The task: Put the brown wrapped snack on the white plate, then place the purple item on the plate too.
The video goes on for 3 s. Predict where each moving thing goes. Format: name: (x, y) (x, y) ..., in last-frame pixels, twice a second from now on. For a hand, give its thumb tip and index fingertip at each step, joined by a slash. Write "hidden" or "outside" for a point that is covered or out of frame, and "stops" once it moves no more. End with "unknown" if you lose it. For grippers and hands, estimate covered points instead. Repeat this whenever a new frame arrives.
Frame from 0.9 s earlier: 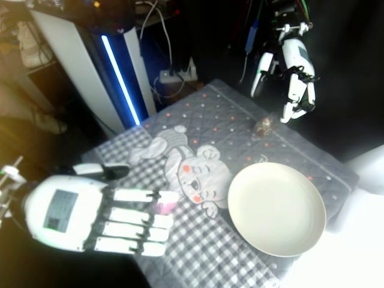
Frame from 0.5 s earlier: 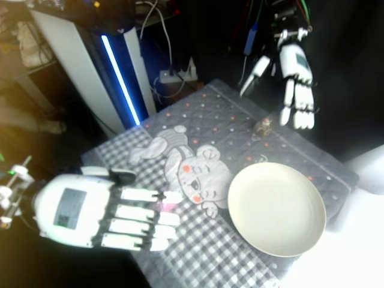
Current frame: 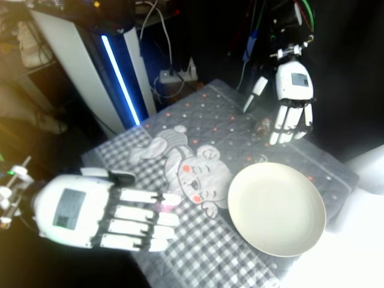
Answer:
brown wrapped snack: (264, 127) (264, 133) (272, 148) (277, 181) (276, 212) stops
small purple item: (166, 205) (166, 205) (166, 205) (166, 205) (166, 205) (158, 200) hidden
left robot hand: (134, 179)/(181, 199) (136, 179)/(182, 197) (139, 179)/(184, 197) (147, 180)/(192, 198) (158, 186)/(201, 200) (150, 198)/(171, 204) (231, 177)/(255, 179)
right robot hand: (244, 112)/(272, 143) (253, 127)/(274, 146) (261, 148)/(282, 163) (257, 142)/(289, 166) (242, 114)/(283, 147) (244, 115)/(283, 145) (245, 113)/(283, 143)

